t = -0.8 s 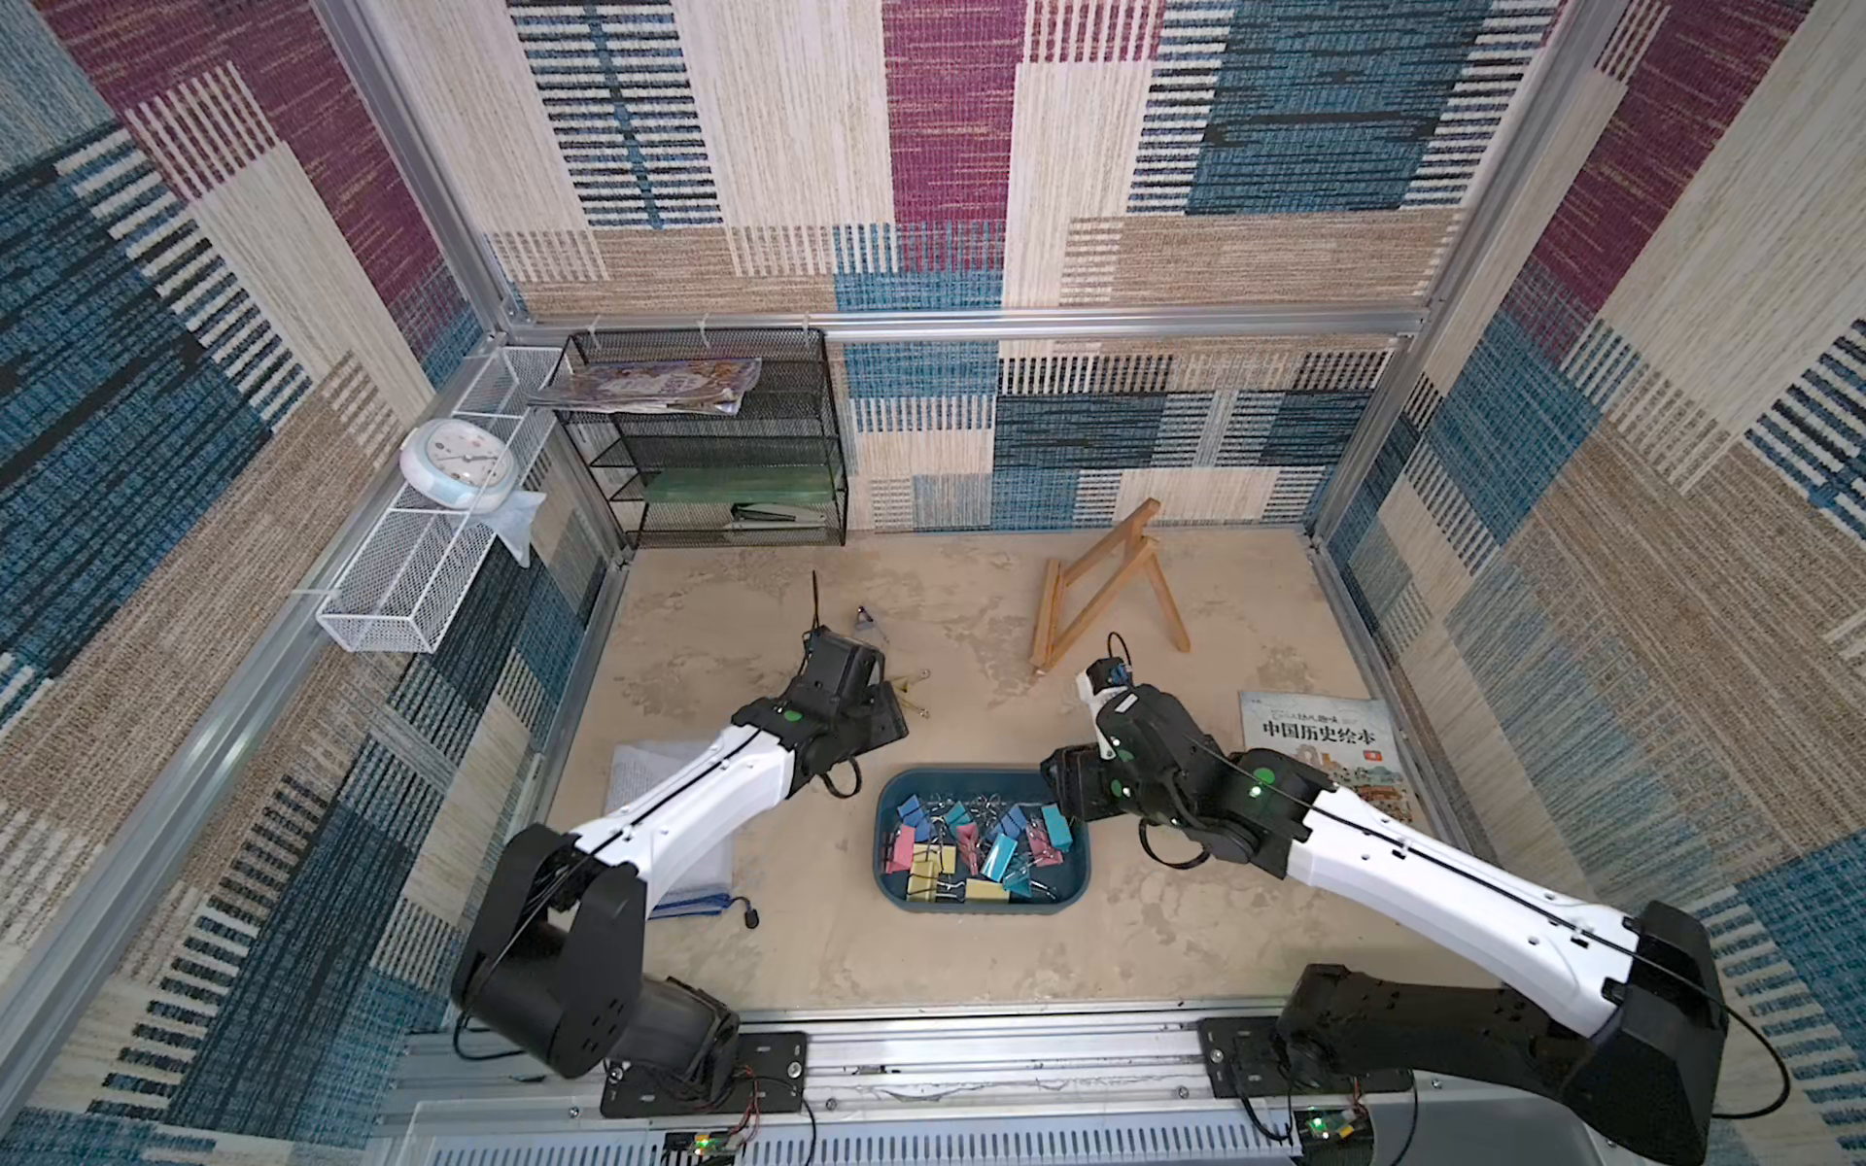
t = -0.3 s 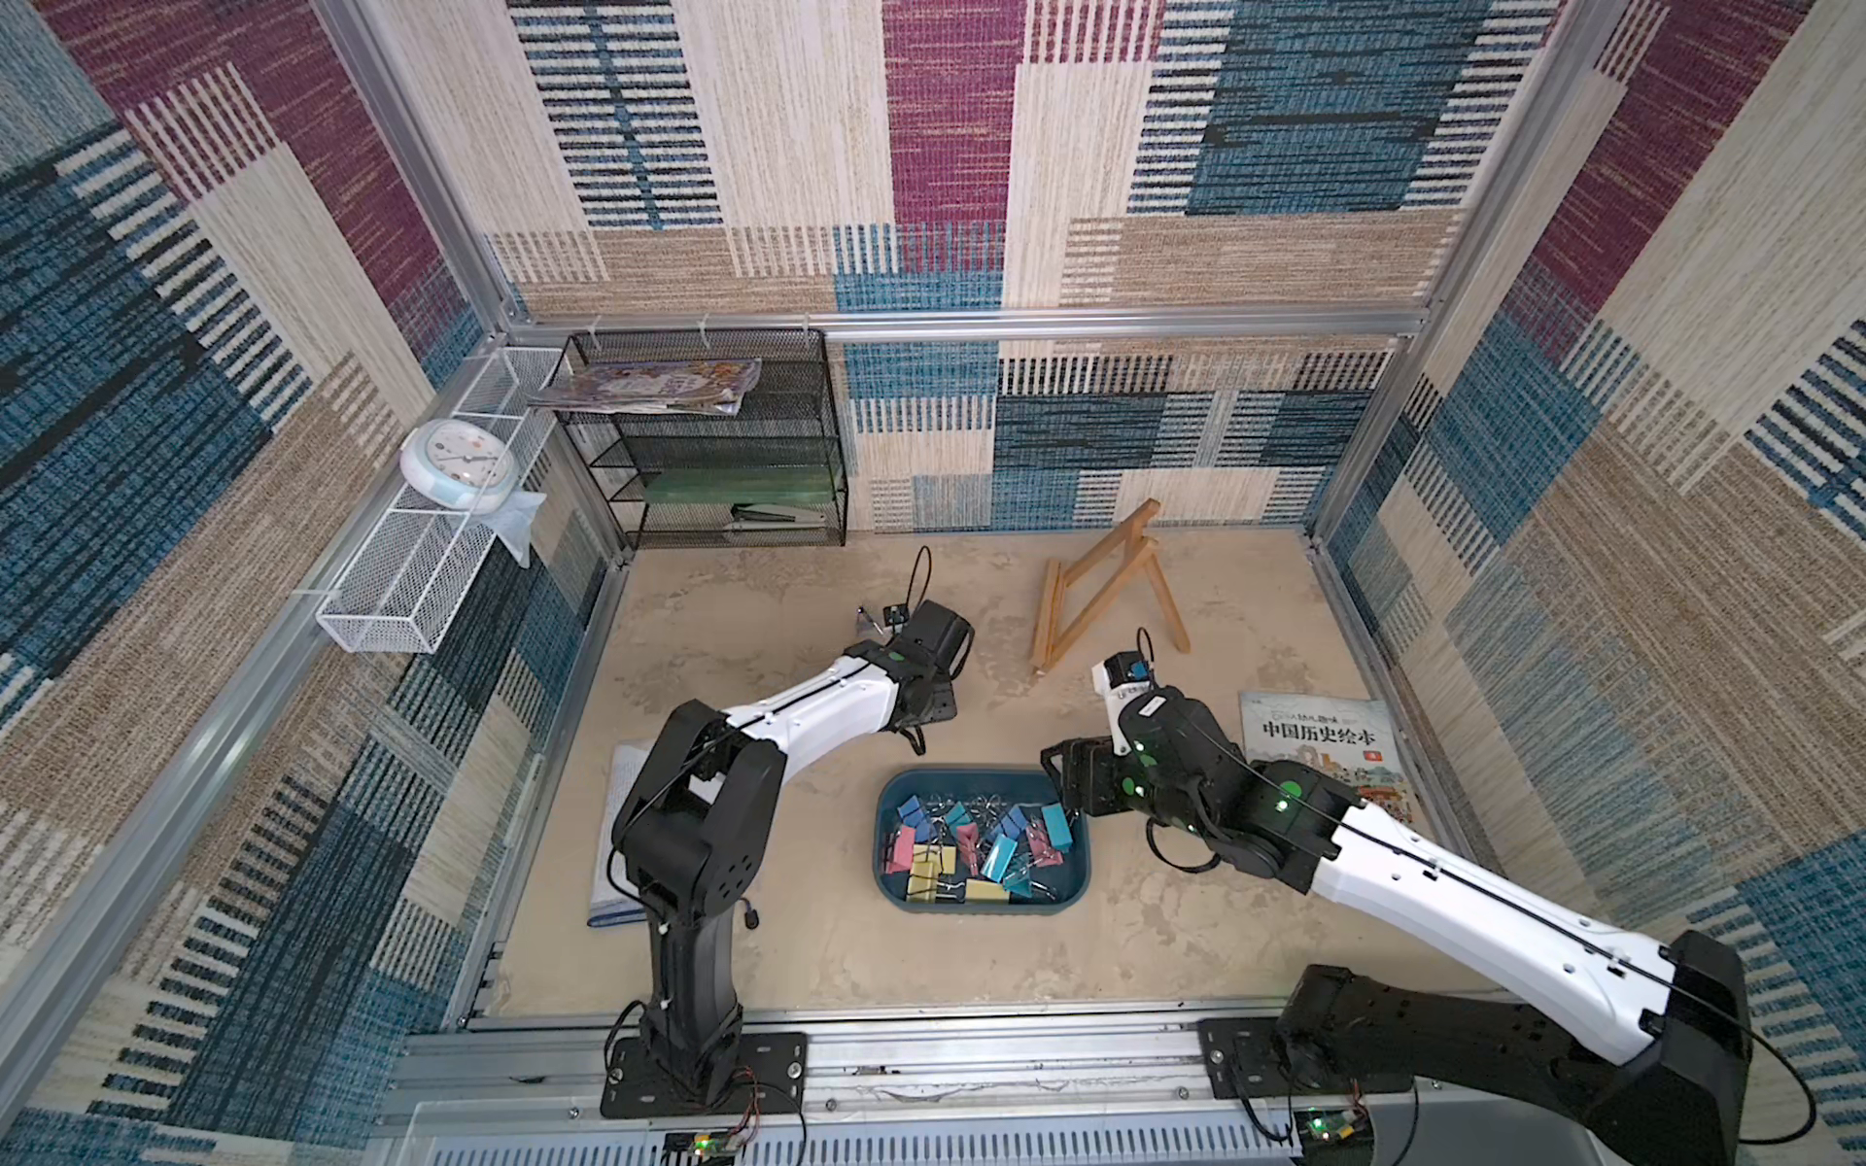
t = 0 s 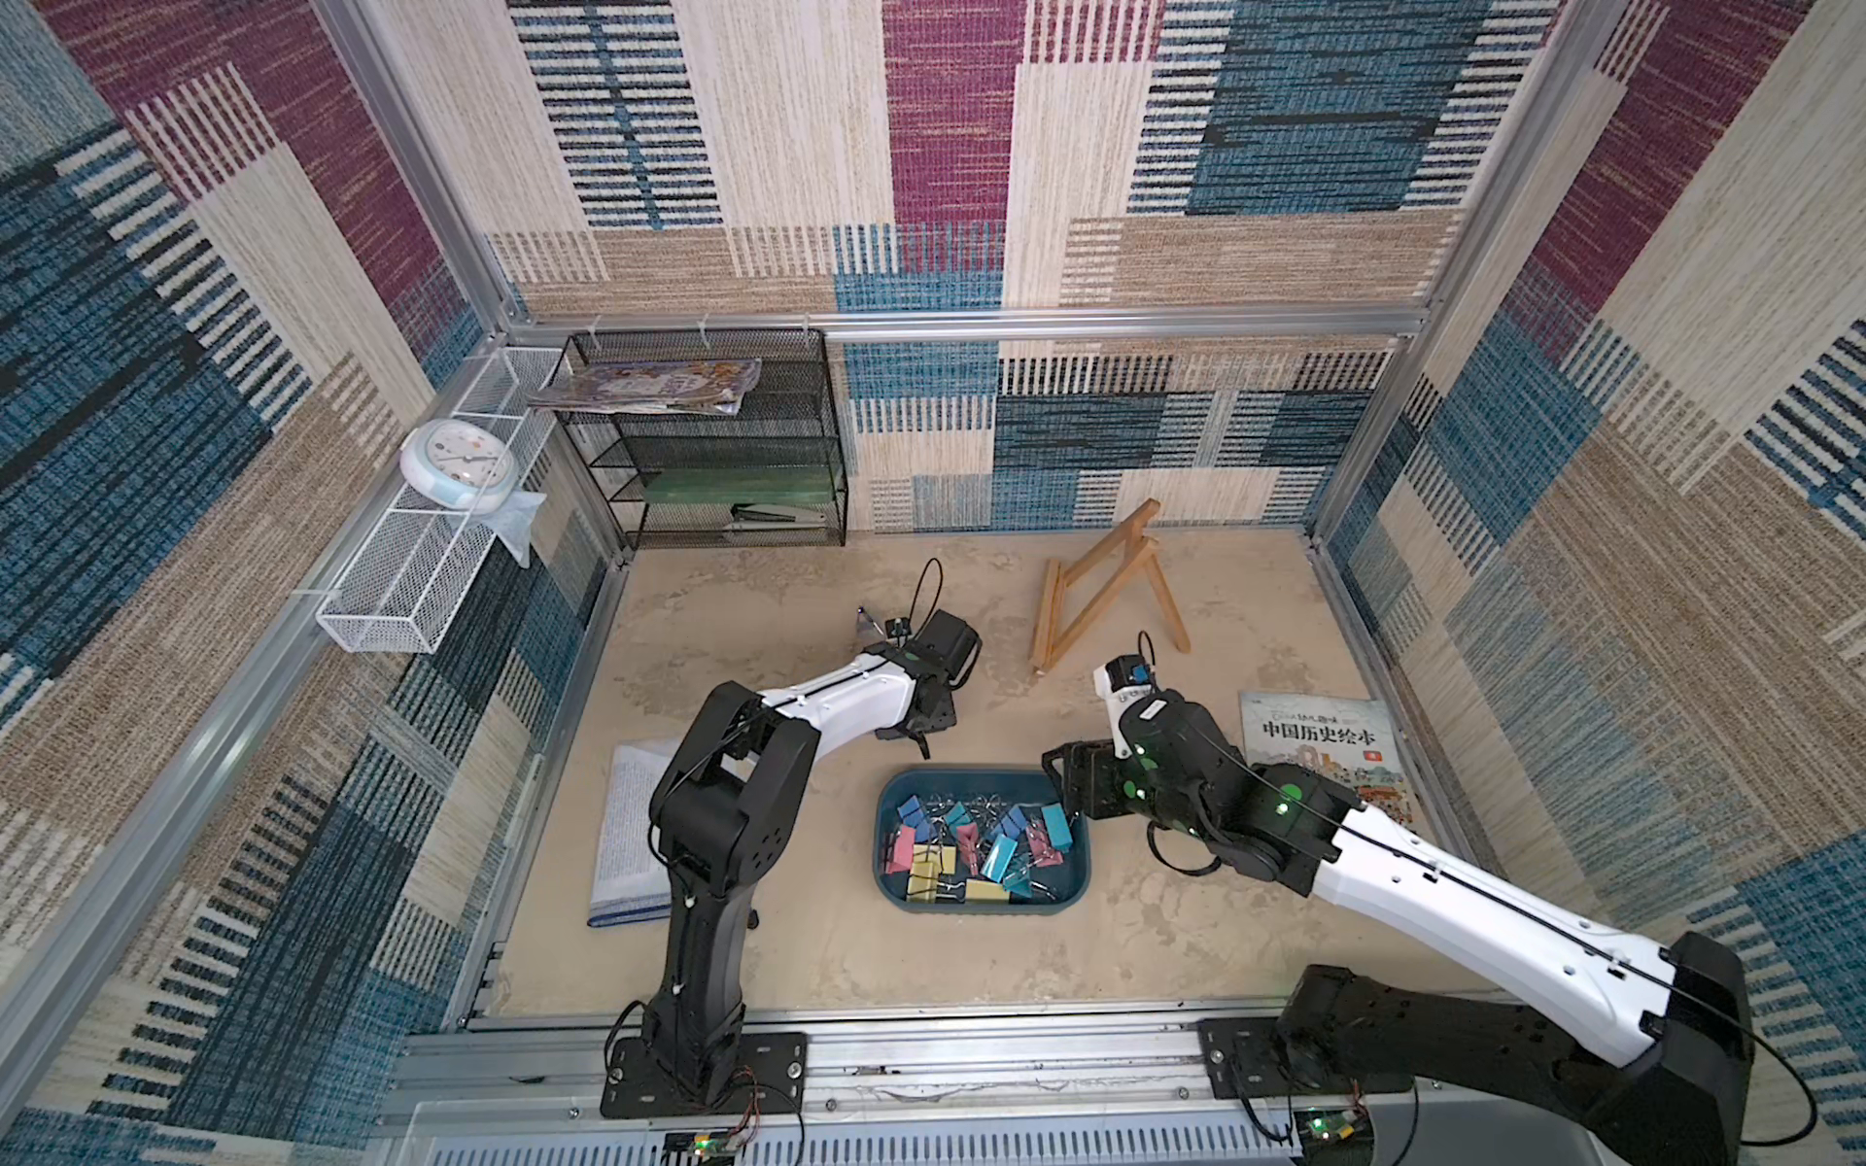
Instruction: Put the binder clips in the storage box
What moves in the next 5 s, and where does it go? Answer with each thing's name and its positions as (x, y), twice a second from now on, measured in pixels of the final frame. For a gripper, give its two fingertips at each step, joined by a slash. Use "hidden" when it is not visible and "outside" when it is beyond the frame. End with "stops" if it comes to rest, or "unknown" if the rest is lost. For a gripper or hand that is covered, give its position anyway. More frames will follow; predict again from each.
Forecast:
blue binder clip: (866, 624) (866, 624) (866, 624) (866, 624) (866, 624) (866, 624) (866, 624) (866, 624) (866, 624) (885, 601) (970, 649)
robot's left gripper: (898, 718)/(924, 713) (904, 705)/(908, 704) (932, 738)/(936, 738) (970, 850)/(974, 850) (1006, 861)/(1012, 860) (974, 819)/(1018, 818) (782, 794)/(848, 781) (747, 815)/(835, 804) (772, 809)/(859, 804) (775, 813)/(861, 806) (792, 813)/(876, 805)
robot's right gripper: (1044, 759)/(1101, 752) (1046, 761)/(1108, 753) (1046, 772)/(1120, 764) (1063, 779)/(1136, 778) (1070, 775)/(1142, 776) (1056, 743)/(1130, 742) (926, 665)/(988, 652) (879, 651)/(915, 640) (874, 643)/(896, 633) (889, 626)/(892, 625) (985, 664)/(988, 663)

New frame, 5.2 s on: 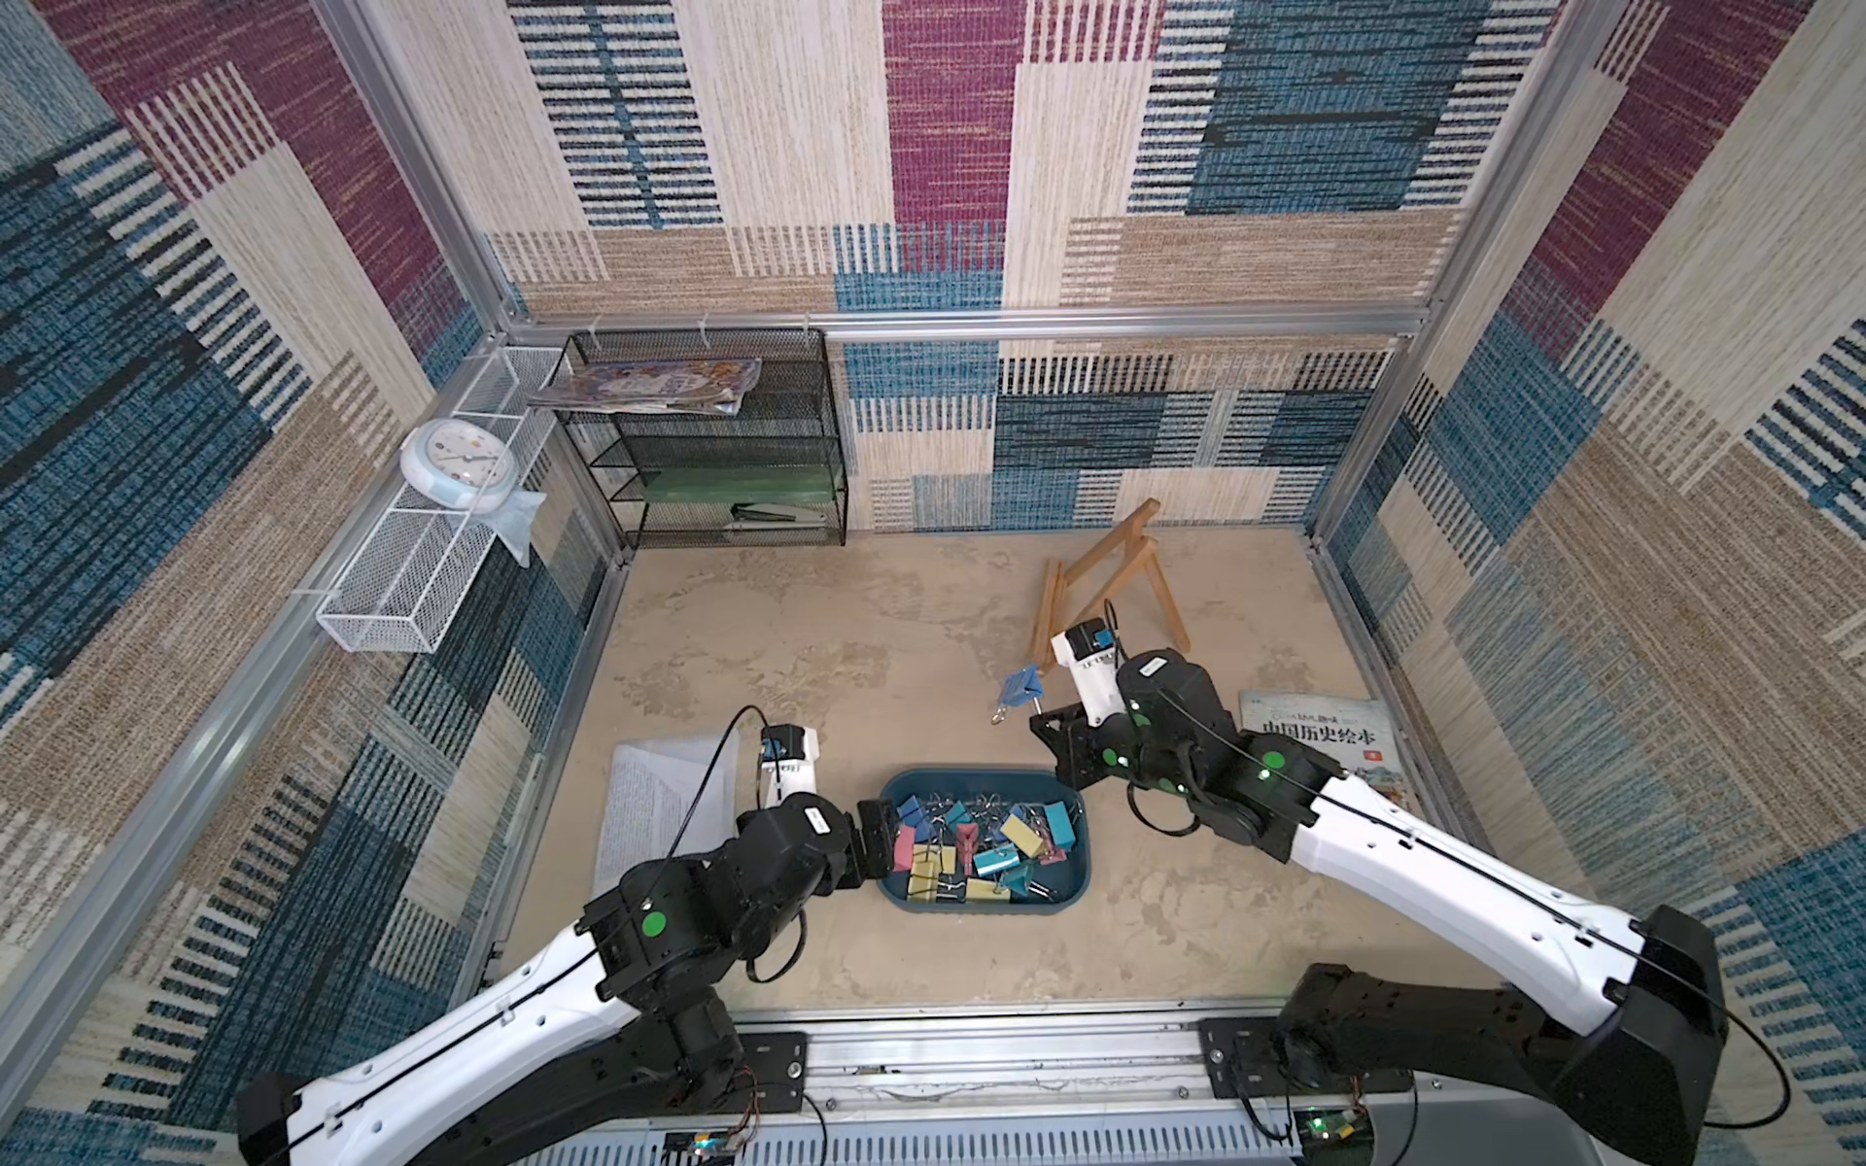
blue binder clip: (1018, 691) (977, 807) (959, 813) stops
robot's left gripper: (808, 811)/(892, 804) (830, 807)/(913, 800) (823, 811)/(904, 801) (817, 810)/(899, 800) (784, 765)/(870, 777) (685, 737)/(765, 730) (696, 709)/(768, 700) stops
robot's right gripper: (1032, 723)/(1034, 722) (995, 841)/(998, 839) (979, 845)/(989, 840) (1001, 791)/(1032, 779) (1187, 729)/(1276, 737) (1247, 710)/(1327, 731) (1237, 693)/(1315, 707) (1232, 680)/(1310, 692) stops

